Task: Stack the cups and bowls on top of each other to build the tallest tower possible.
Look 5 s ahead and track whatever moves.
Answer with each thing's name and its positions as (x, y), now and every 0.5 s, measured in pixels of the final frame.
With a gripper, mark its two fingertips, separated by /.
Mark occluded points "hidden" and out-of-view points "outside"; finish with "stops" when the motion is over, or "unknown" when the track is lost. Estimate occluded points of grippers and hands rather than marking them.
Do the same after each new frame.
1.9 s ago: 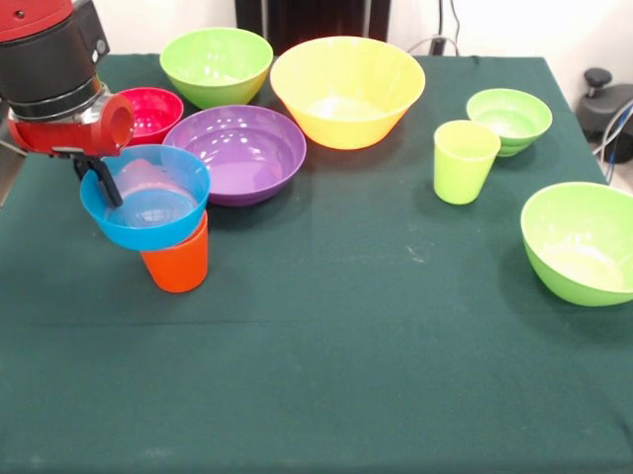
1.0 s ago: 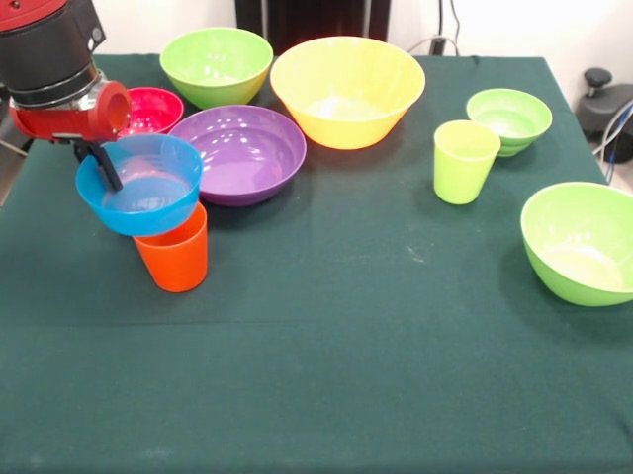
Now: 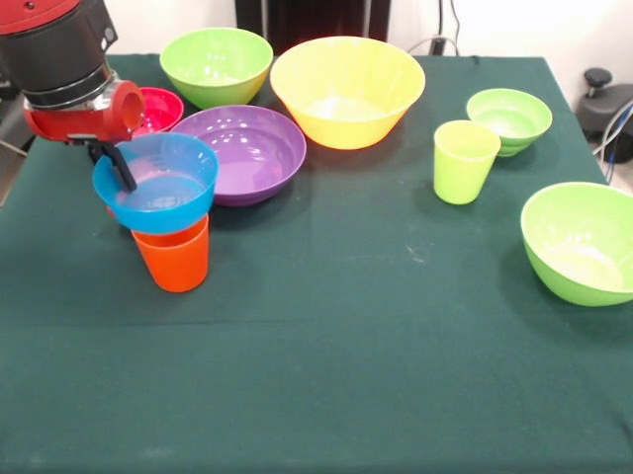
translucent blue bowl: (155, 183) (169, 183) (194, 185) (194, 191) (185, 191) (182, 190) (181, 190) (169, 193) (159, 194) stops
red gripper with black fingers: (117, 191)/(132, 190) (127, 191)/(141, 190) (149, 196)/(164, 195) (148, 200)/(163, 199) (139, 200)/(153, 199) (136, 200)/(151, 199) (135, 200)/(150, 199) (124, 202)/(139, 201) (114, 203)/(129, 202) stops

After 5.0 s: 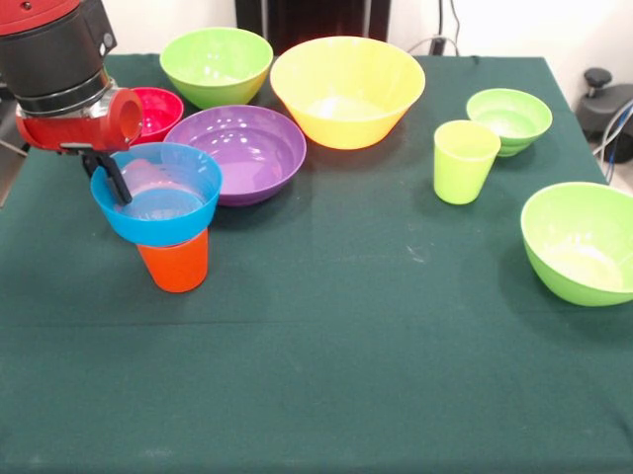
translucent blue bowl: (156, 194) (155, 194) (154, 193) (151, 190) (150, 188) (153, 186) (158, 185) (163, 185) (166, 185) (168, 187) (168, 193)
red gripper with black fingers: (111, 202)/(126, 201) (110, 202)/(125, 201) (109, 201)/(124, 200) (106, 199)/(121, 198) (104, 196)/(119, 195) (108, 195)/(123, 194) (113, 194)/(128, 193) (118, 195)/(133, 194) (121, 195)/(135, 194) (123, 197)/(138, 196) (124, 201)/(139, 200)

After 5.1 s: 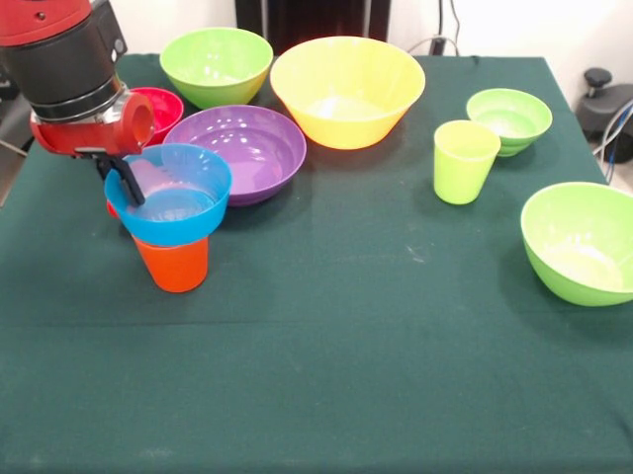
translucent blue bowl: (168, 195) (164, 195) (163, 196) (162, 196) (161, 191) (156, 182) (150, 177) (152, 178) (155, 180) (161, 182) (183, 192)
red gripper with black fingers: (124, 203)/(139, 202) (119, 208)/(134, 207) (109, 208)/(141, 208) (110, 208)/(139, 208) (116, 203)/(130, 202) (110, 193)/(125, 192) (103, 188)/(119, 187) (106, 189)/(122, 188) (109, 190)/(124, 189) (115, 192)/(131, 191) (138, 201)/(153, 200)

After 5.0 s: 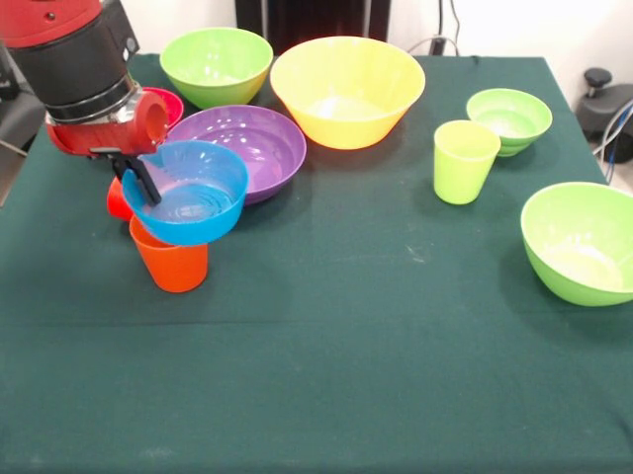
translucent blue bowl: (185, 193) (187, 193) (180, 190) (167, 185) (169, 186) (171, 188) (167, 191) (167, 194) (171, 196) (170, 197) (167, 199)
red gripper with black fingers: (140, 202)/(155, 201) (142, 204)/(157, 203) (135, 201)/(150, 200) (121, 196)/(136, 195) (123, 197)/(138, 196) (126, 199)/(140, 198) (122, 200)/(136, 199) (121, 205)/(136, 204) (126, 207)/(141, 206) (125, 208)/(141, 207) (122, 210)/(137, 209)

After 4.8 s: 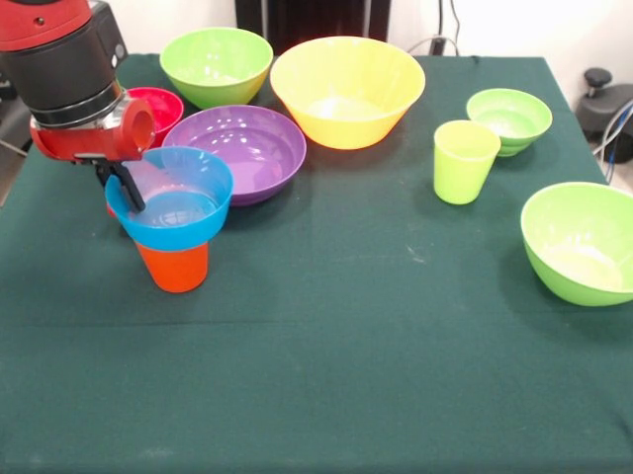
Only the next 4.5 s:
red gripper with black fingers: (124, 209)/(139, 208) (119, 211)/(135, 210) (110, 211)/(137, 211) (109, 211)/(136, 211) (100, 211)/(140, 211) (94, 210)/(142, 211) (87, 196)/(135, 195) (73, 158)/(122, 156) (78, 113)/(128, 106) (76, 41)/(134, 33)

